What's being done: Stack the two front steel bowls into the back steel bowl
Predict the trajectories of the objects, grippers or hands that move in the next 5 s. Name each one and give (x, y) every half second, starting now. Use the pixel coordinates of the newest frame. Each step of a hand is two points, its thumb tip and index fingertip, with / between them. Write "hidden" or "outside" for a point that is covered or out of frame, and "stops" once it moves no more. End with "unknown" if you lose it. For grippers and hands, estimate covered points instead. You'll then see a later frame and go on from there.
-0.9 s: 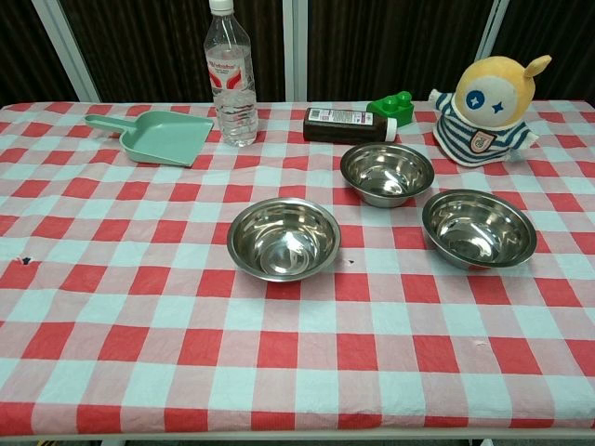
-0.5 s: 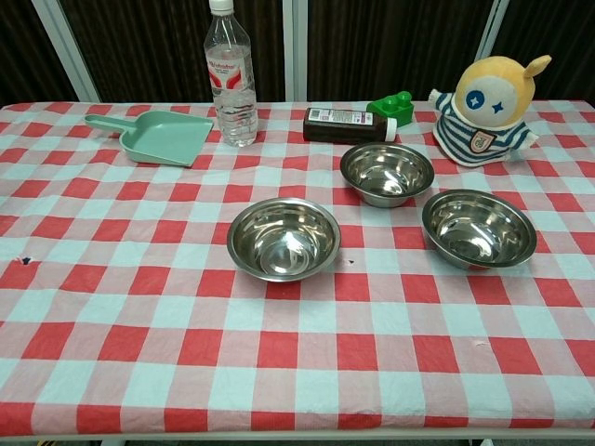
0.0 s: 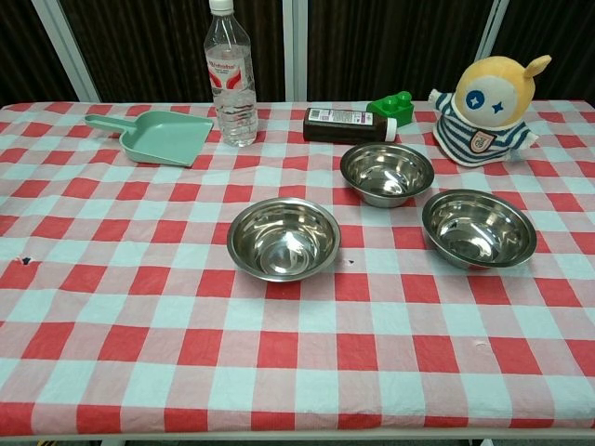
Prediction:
steel bowl: (479, 230) (479, 230) (479, 230) (479, 230) (479, 230) (478, 228) (477, 221) (484, 206) (449, 151) (410, 132) (395, 155)
five-fingered robot hand: outside (593, 218)/(554, 177) (562, 249)/(519, 217) (555, 272)/(508, 235) (531, 276)/(487, 241) (507, 268)/(484, 246) (496, 258)/(490, 246) (501, 247)/(502, 236) (467, 195)/(469, 183) (430, 172)/(428, 160) (426, 187)/(399, 169)

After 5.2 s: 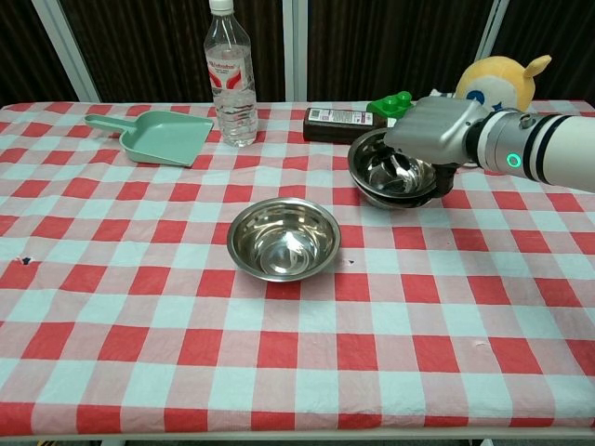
steel bowl: (284, 240) (284, 240) (284, 240) (285, 239) (286, 238) (284, 234) (277, 228) (282, 203) (334, 140) (416, 111) (399, 144)
five-fingered robot hand: (431, 194)/(392, 174) (412, 185)/(354, 146) (374, 214)/(312, 177) (350, 249)/(295, 221) (336, 266)/(290, 245) (319, 268)/(300, 256) (308, 267)/(303, 257) (312, 245)/(310, 234) (362, 183)/(362, 172) (438, 151)/(439, 139) (430, 179)/(419, 164)

